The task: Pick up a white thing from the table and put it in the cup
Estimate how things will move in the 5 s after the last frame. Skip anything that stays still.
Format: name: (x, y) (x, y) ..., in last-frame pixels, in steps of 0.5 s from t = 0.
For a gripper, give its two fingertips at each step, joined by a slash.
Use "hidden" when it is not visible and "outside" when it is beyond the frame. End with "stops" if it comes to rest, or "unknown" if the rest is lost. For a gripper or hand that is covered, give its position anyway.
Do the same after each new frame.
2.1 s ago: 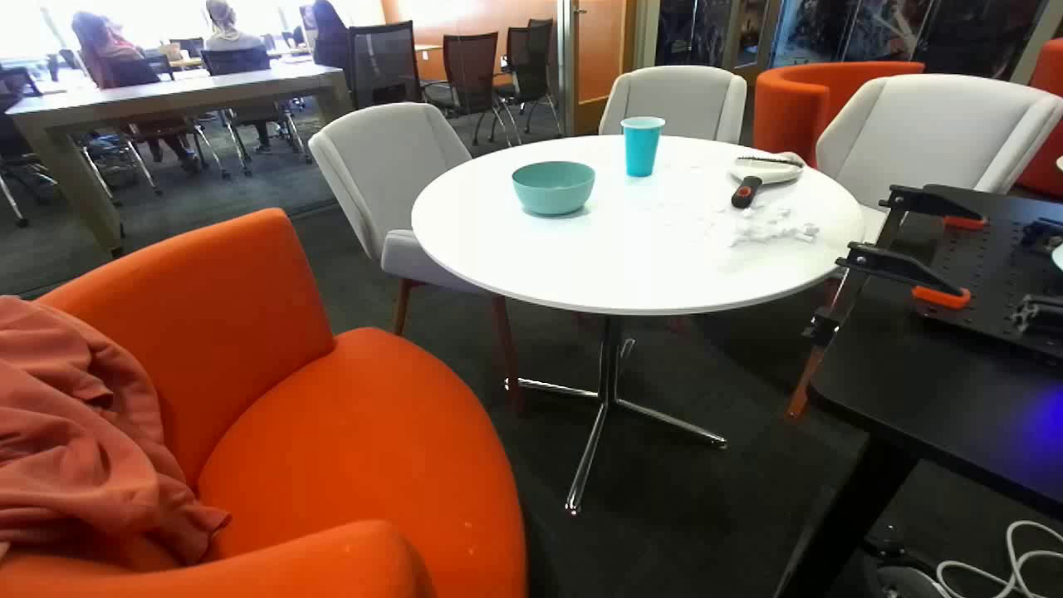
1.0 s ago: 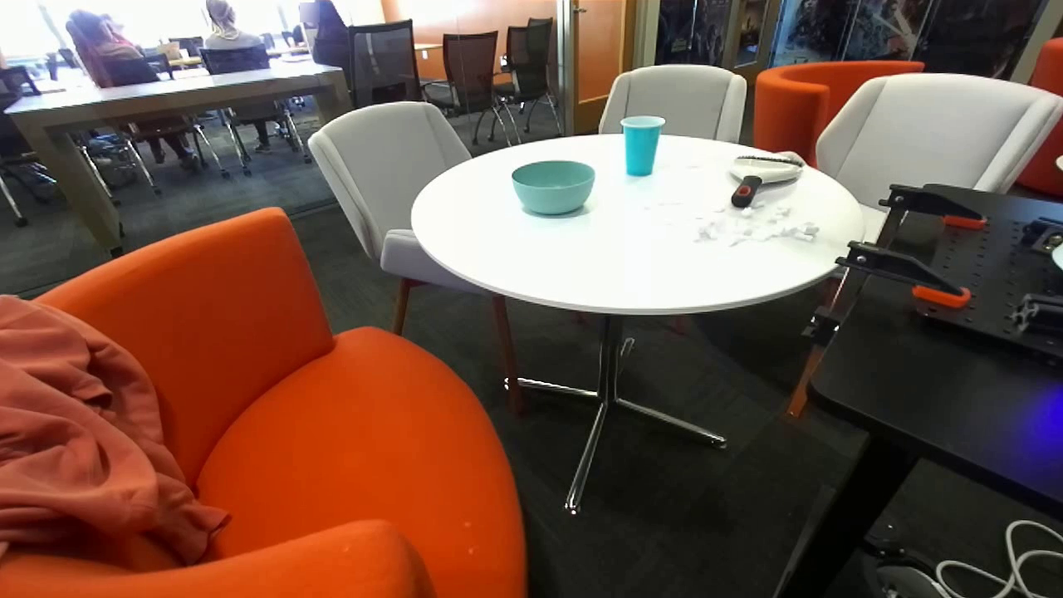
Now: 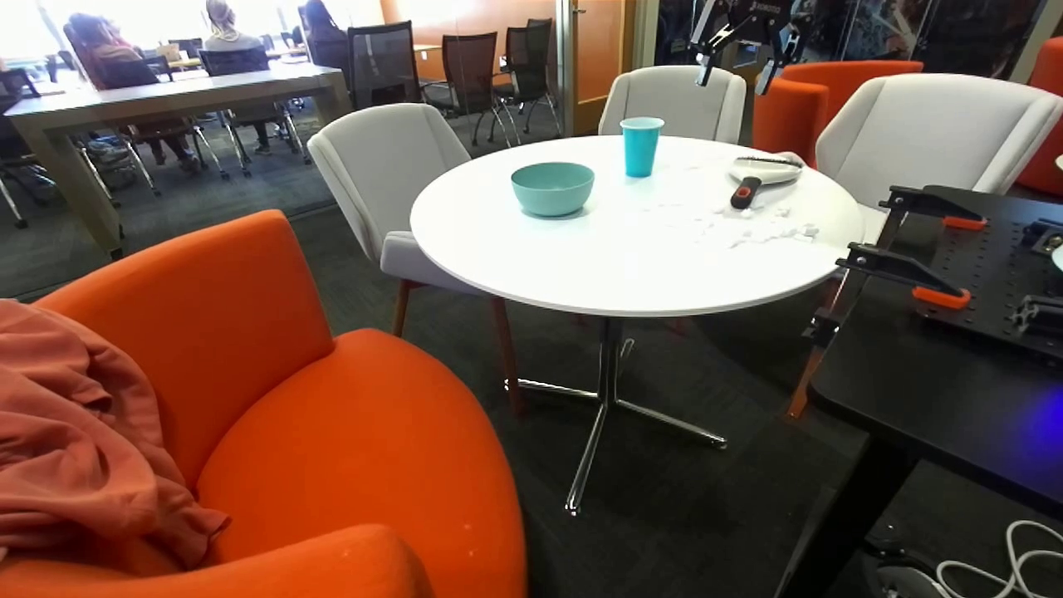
small white foam piece: (716, 226) (716, 226) (716, 226) (716, 226) (716, 226) (716, 226) (714, 220) (705, 191) (691, 149) (679, 119) (666, 108)
gripper: (756, 92)/(703, 83) (755, 95)/(702, 88) (761, 155)/(707, 155) (755, 195)/(704, 197) (744, 218)/(695, 219) (738, 227)/(700, 228) (722, 228)/(712, 228) (708, 191)/(705, 191) (686, 126)/(684, 126) (682, 123)/(680, 122) (668, 96)/(666, 95)

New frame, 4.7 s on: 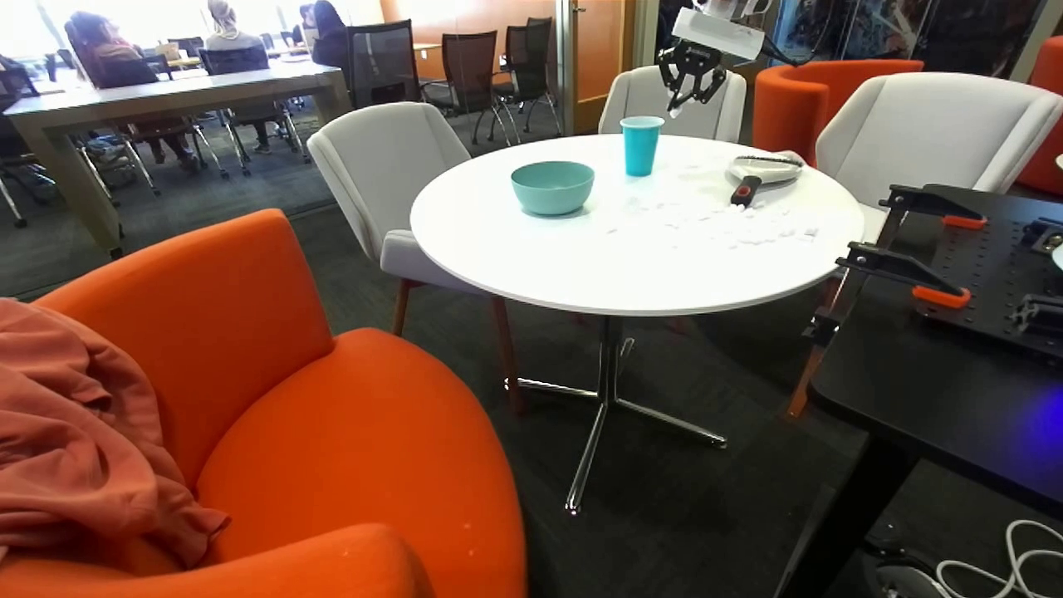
small white foam piece: (673, 111) (660, 104) (648, 110) (641, 122) hidden hidden hidden hidden hidden hidden hidden
gripper: (674, 110)/(672, 109) (663, 94)/(662, 93) (648, 108)/(646, 107) (642, 121)/(639, 120) (651, 126)/(628, 114) (658, 124)/(623, 107) (656, 123)/(622, 105) (649, 118)/(619, 96) (655, 117)/(627, 95) stops

